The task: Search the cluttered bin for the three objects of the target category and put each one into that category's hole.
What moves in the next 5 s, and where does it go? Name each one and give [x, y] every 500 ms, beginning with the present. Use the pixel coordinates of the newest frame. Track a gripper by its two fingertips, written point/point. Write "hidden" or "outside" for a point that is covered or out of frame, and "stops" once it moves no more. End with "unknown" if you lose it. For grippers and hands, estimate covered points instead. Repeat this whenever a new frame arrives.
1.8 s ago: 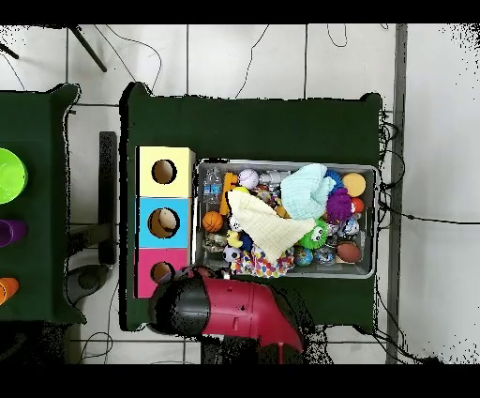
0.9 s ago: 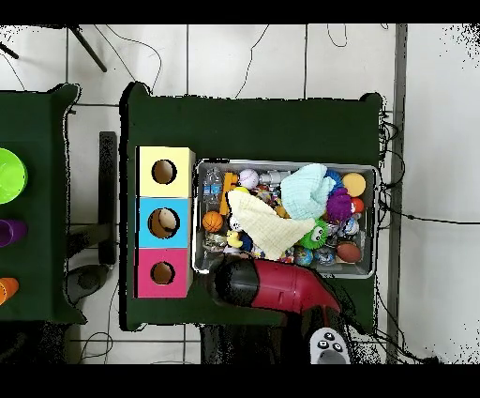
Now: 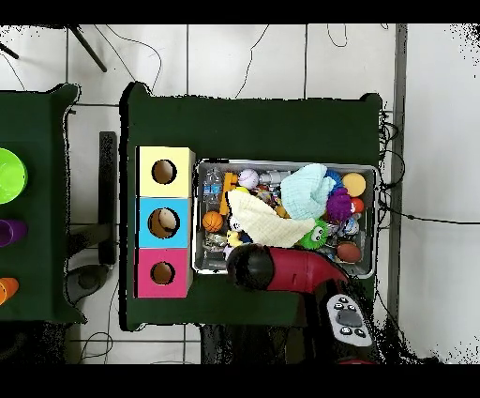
gripper: [259, 256]/[259, 256] [265, 253]/[265, 253] [274, 248]/[274, 248] [280, 245]/[280, 245] [290, 241]/[290, 241] [299, 242]/[299, 242] [309, 237]/[309, 237] [324, 228]/[324, 228] [342, 216]/[342, 216] [345, 206]/[345, 206] [345, 201]/[345, 201]

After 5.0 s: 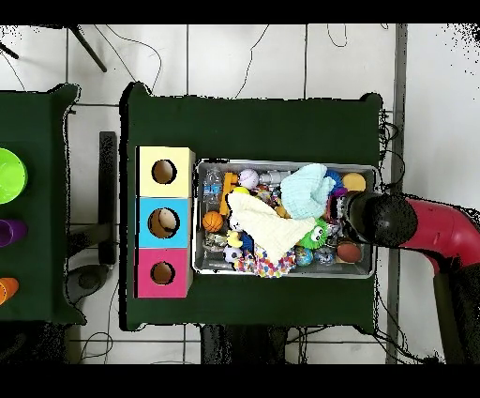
gripper: [345, 201]/[345, 201] [343, 197]/[348, 197] [338, 194]/[354, 193] [346, 200]/[361, 199] [356, 207]/[372, 206] [361, 212]/[377, 211] [356, 217]/[372, 216] [345, 223]/[360, 221] [338, 222]/[353, 220] [332, 220]/[346, 217] [332, 218]/[346, 215]

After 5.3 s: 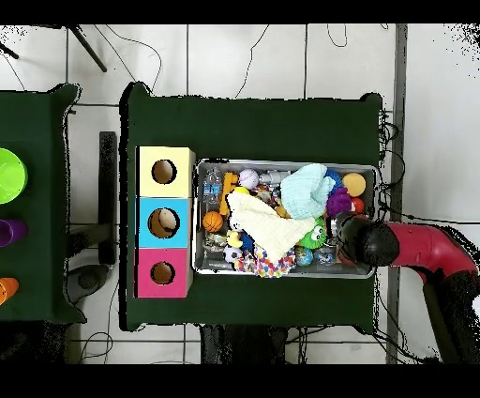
gripper: [332, 218]/[347, 215] [337, 219]/[351, 216] [343, 222]/[358, 219] [343, 222]/[358, 220] [342, 221]/[357, 219] [342, 221]/[357, 219] [344, 224]/[359, 222] [351, 230]/[366, 228] [348, 225]/[364, 224] [346, 227]/[361, 228] [340, 231]/[355, 233]

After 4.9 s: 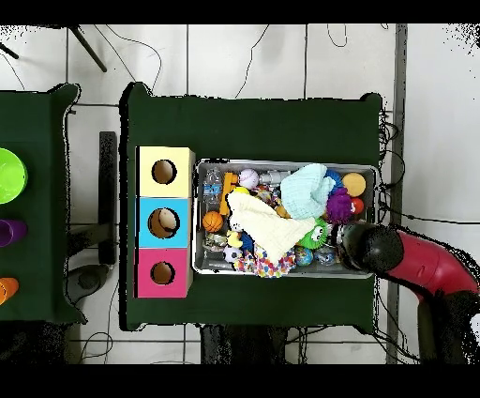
crumpled clear plastic bottle: [350, 227] [353, 229] [353, 230] [353, 231] [353, 231] [353, 229] [354, 228] [355, 228] [356, 227] [356, 221] [357, 213]
gripper: [340, 231]/[355, 233] [340, 238]/[355, 241] [345, 245]/[360, 249] [354, 251]/[369, 255] [351, 251]/[365, 255] [350, 247]/[364, 251] [350, 245]/[363, 249] [346, 245]/[360, 249] [346, 242]/[359, 246] [341, 228]/[355, 231] [344, 225]/[358, 228]

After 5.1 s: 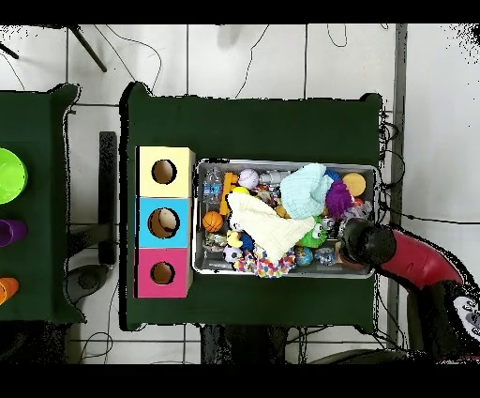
crumpled clear plastic bottle: [357, 213] [358, 214] [358, 216] [359, 215] [358, 214] [359, 210] [359, 205] stops
gripper: [344, 225]/[358, 228] [347, 227]/[361, 230] [351, 231]/[365, 234] [351, 230]/[365, 234] [350, 229]/[364, 233] [347, 225]/[361, 228] [346, 219]/[360, 222] [346, 211]/[361, 214] [350, 212]/[365, 215] [352, 216]/[367, 219] [349, 220]/[364, 223]

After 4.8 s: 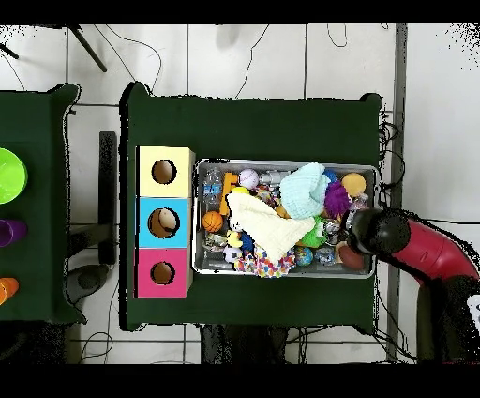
crumpled clear plastic bottle: [358, 203] [358, 205] [357, 201] [357, 194] [356, 190] [355, 189] [355, 184] [355, 182] [354, 183] [353, 183] [349, 182]
gripper: [350, 218]/[365, 222] [348, 223]/[362, 226] [348, 216]/[362, 220] [354, 206]/[368, 210] [359, 200]/[373, 204] [358, 200]/[373, 203] [366, 198]/[367, 198] [366, 196]/[368, 197] [365, 197]/[366, 197] [363, 197]/[364, 198] [351, 198]/[351, 198]

